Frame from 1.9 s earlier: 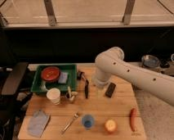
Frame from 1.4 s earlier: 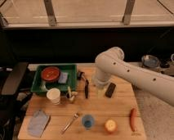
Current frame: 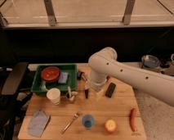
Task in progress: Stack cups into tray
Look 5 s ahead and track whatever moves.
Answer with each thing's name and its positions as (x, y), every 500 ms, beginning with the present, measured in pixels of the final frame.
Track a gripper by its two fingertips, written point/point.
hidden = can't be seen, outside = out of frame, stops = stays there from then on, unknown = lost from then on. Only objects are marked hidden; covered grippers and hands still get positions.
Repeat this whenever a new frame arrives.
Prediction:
blue plastic cup: (88, 122) (88, 122) (88, 122) (88, 122) (88, 122) (88, 122) (87, 115) (84, 99) (72, 90) (53, 85) (46, 88)
robot's right gripper: (97, 102)/(87, 89) (91, 110)/(80, 98) (90, 112)/(79, 100) (87, 122)/(77, 110) (87, 123)/(77, 111) (87, 124)/(80, 116) (85, 118)/(84, 117) (83, 100)/(82, 100) (70, 85)/(69, 84) (48, 82)/(47, 82) (42, 89)/(40, 88)

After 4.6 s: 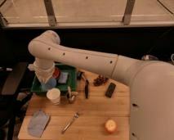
blue plastic cup: (49, 84) (48, 89) (54, 92) (54, 93) (54, 94) (54, 95) (54, 96) (53, 96) (51, 98) (54, 93) (60, 79)
white paper cup: (54, 96) (54, 96) (54, 96) (54, 96) (54, 96) (54, 96) (54, 97) (53, 97) (52, 99) (54, 95) (60, 80)
robot's right gripper: (45, 83)/(44, 83) (44, 91)/(40, 89) (55, 94)/(41, 87) (59, 94)/(43, 85) (60, 94)/(43, 85) (58, 92)/(41, 82) (56, 92)/(40, 82) (51, 96)/(38, 87) (48, 98)/(43, 95) (51, 93)/(49, 92) (56, 78)/(54, 76)

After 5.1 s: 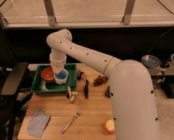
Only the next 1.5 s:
blue plastic cup: (61, 76) (69, 75) (71, 80) (70, 82)
white paper cup: (61, 77) (69, 76) (71, 81) (70, 83)
robot's right gripper: (58, 75)/(55, 73) (66, 74)/(64, 72) (68, 80)/(66, 78) (71, 85)/(62, 77)

